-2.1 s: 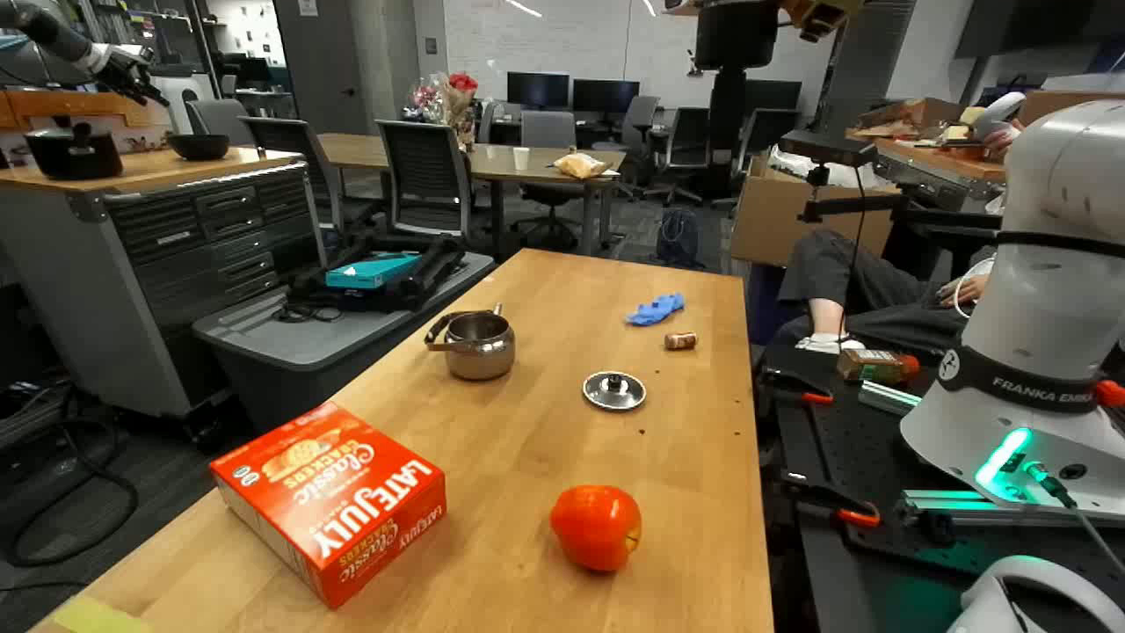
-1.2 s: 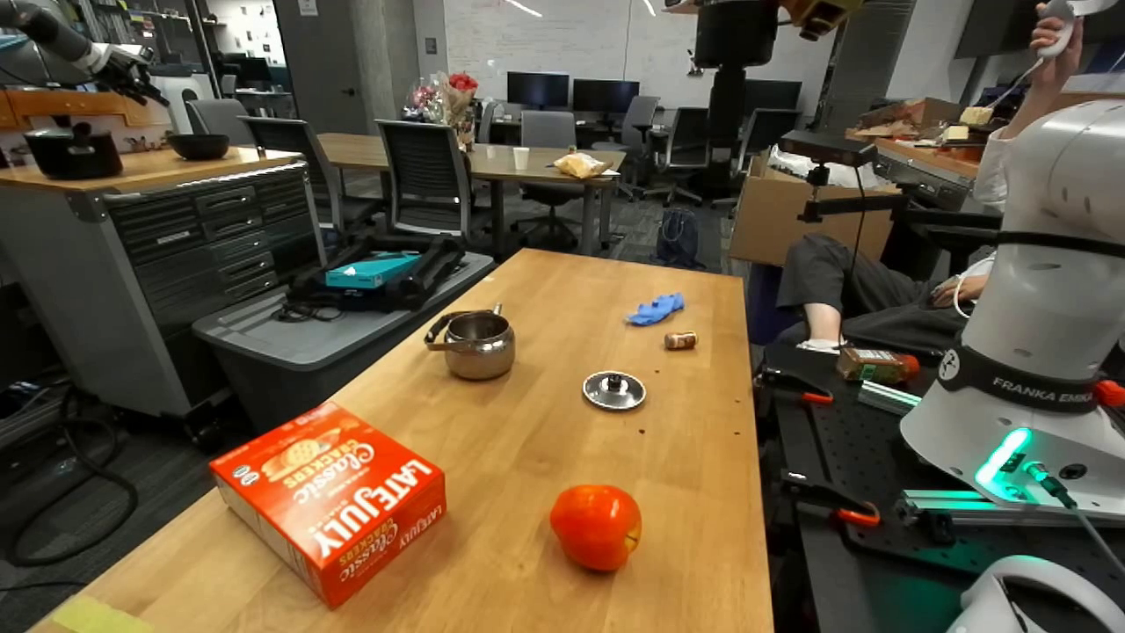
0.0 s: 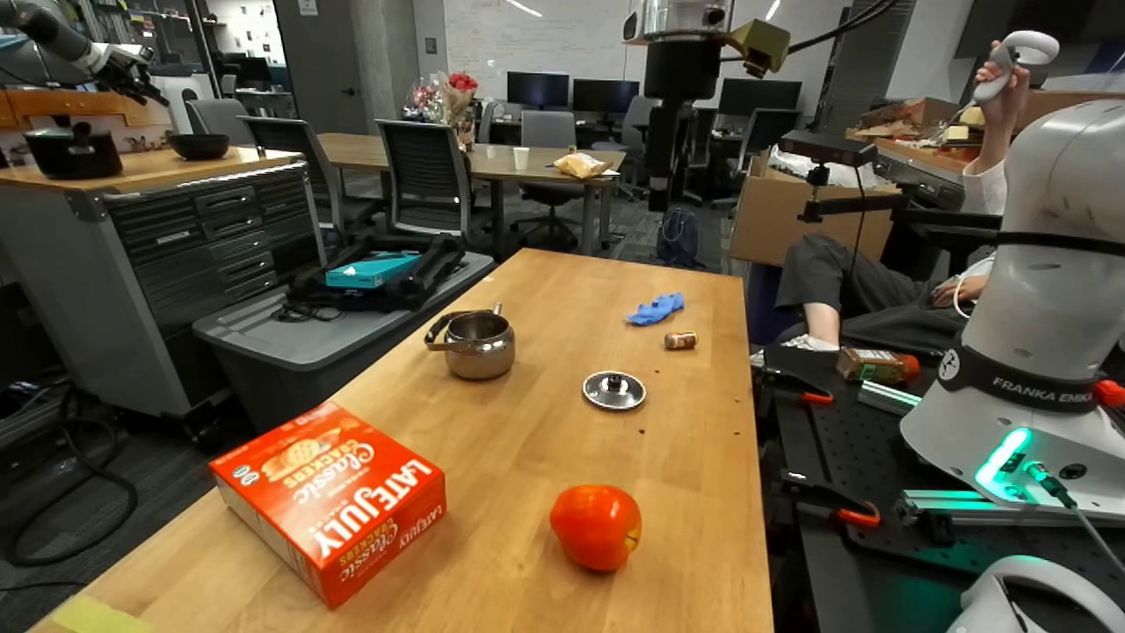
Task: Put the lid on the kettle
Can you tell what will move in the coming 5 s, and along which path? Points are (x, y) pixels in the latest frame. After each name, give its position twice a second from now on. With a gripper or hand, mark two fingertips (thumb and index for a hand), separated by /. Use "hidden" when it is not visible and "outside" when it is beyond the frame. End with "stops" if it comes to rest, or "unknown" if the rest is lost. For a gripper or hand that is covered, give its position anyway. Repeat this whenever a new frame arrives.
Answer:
white VR controller: (1018, 58) (1024, 84) (1028, 102) (1027, 120) (1013, 153) (1000, 183) (995, 199) (993, 211) (993, 219) (994, 209) (995, 197)
human hand on the left: (991, 60)/(993, 46) (1001, 84)/(1001, 70) (1006, 102)/(1006, 88) (1007, 122)/(1007, 109) (1000, 154)/(999, 142) (995, 177)/(992, 166) (990, 187)/(986, 175) (990, 194)/(985, 182) (994, 200)/(991, 189) (995, 194)/(992, 183) (995, 187)/(993, 175)
gripper: (673, 198)/(659, 210) (656, 225)/(641, 242) (642, 254)/(629, 276) (635, 276)/(623, 302) (635, 300)/(626, 329) (630, 322)/(625, 353) (619, 338)/(616, 369) (613, 347)/(610, 379) (614, 359)/(613, 392) (616, 373)/(616, 399) (611, 376)/(611, 386)

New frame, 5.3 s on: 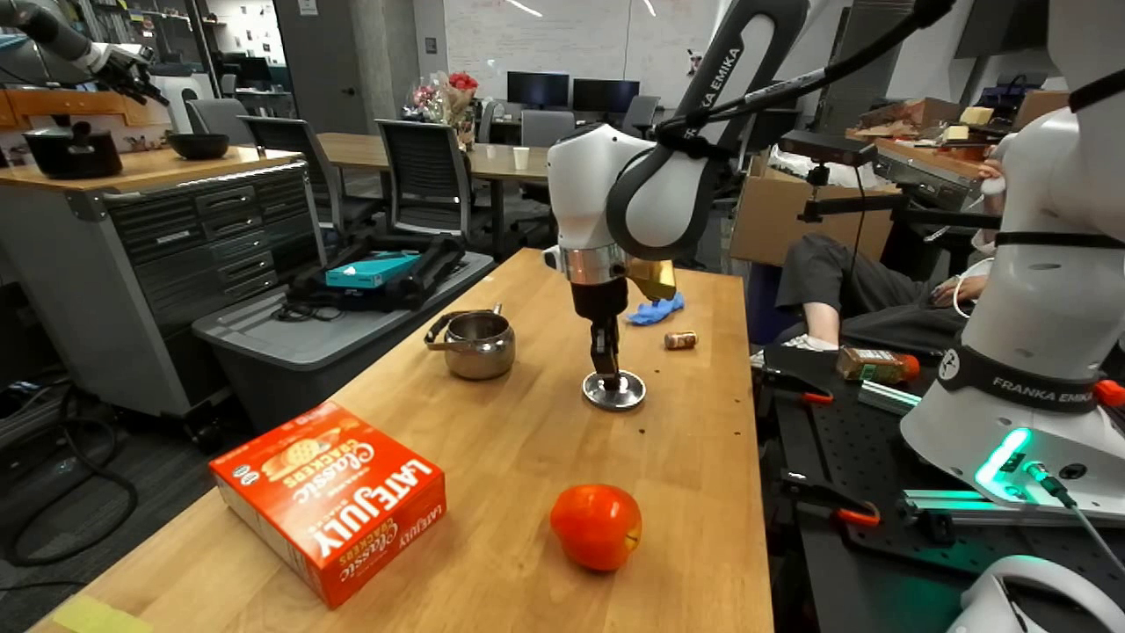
steel kettle lid: (613, 389) (611, 366) (596, 320) (568, 289) (523, 271) (484, 272) (462, 279) (463, 290) (471, 301) (479, 311) (480, 322)
white VR controller: (995, 190) (989, 129) (956, 113) (930, 115) (896, 131) (868, 152) (859, 172) (870, 176) (886, 175) (895, 177) (898, 176)
human hand on the left: (995, 183)/(993, 171) (973, 131)/(968, 119) (939, 116)/(933, 104) (917, 119)/(913, 107) (891, 138)/(882, 128) (873, 161)/(863, 155) (869, 178)/(858, 175) (878, 183)/(866, 182) (891, 184)/(878, 185) (898, 188)/(884, 190) (902, 186)/(888, 186)
gripper: (612, 376)/(611, 386) (610, 355)/(608, 365) (595, 308)/(591, 316) (572, 274)/(565, 281) (527, 257)/(517, 262) (492, 260)/(479, 265) (467, 266)/(454, 270) (470, 284)/(457, 289) (479, 293)/(467, 299) (486, 300)/(474, 305) (488, 310)/(477, 316)

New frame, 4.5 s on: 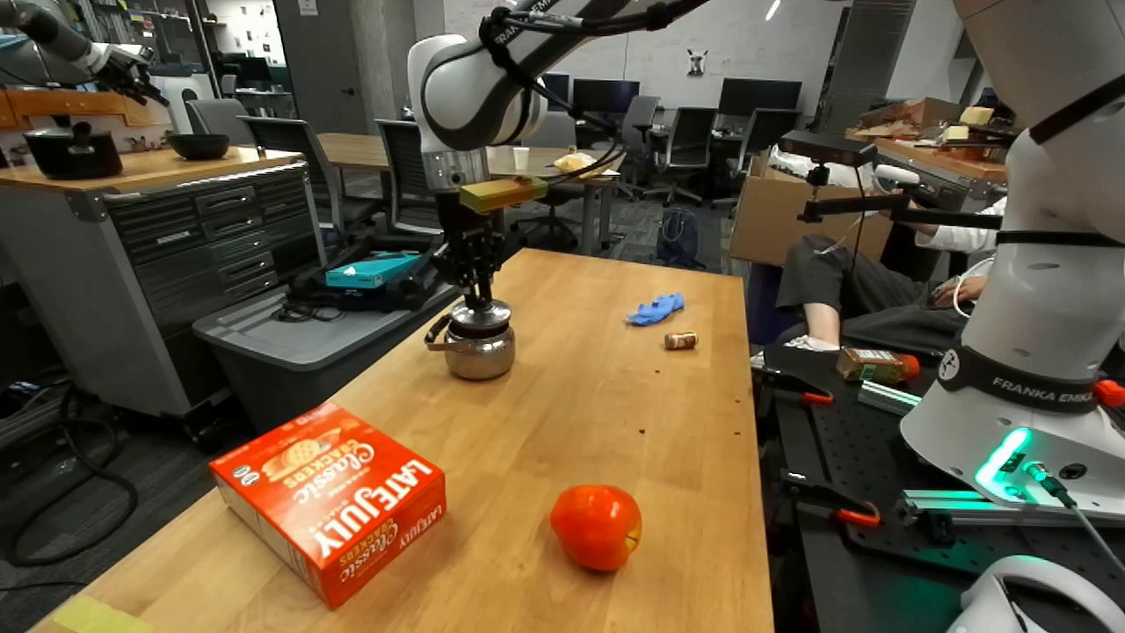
white VR controller: (895, 178) (898, 176) (889, 176) (885, 180) (889, 184) (904, 178) (924, 156) (956, 107) (986, 70) (1043, 48) (1042, 56)
human hand on the left: (898, 188)/(884, 190) (901, 186)/(887, 186) (895, 186)/(881, 186) (890, 191)/(876, 189) (894, 193)/(880, 191) (906, 187)/(892, 184) (916, 157)/(901, 144) (939, 108)/(932, 93) (967, 74)/(958, 56) (1020, 51)/(1015, 33) (1021, 58)/(1018, 41)
gripper: (487, 301)/(475, 306) (488, 310)/(476, 316) (486, 311)/(474, 317) (482, 309)/(470, 314) (483, 312)/(471, 317) (484, 314)/(472, 319) (494, 307)/(476, 319) (512, 281)/(479, 304) (540, 239)/(511, 262) (579, 221)/(560, 244) (624, 219)/(617, 242)

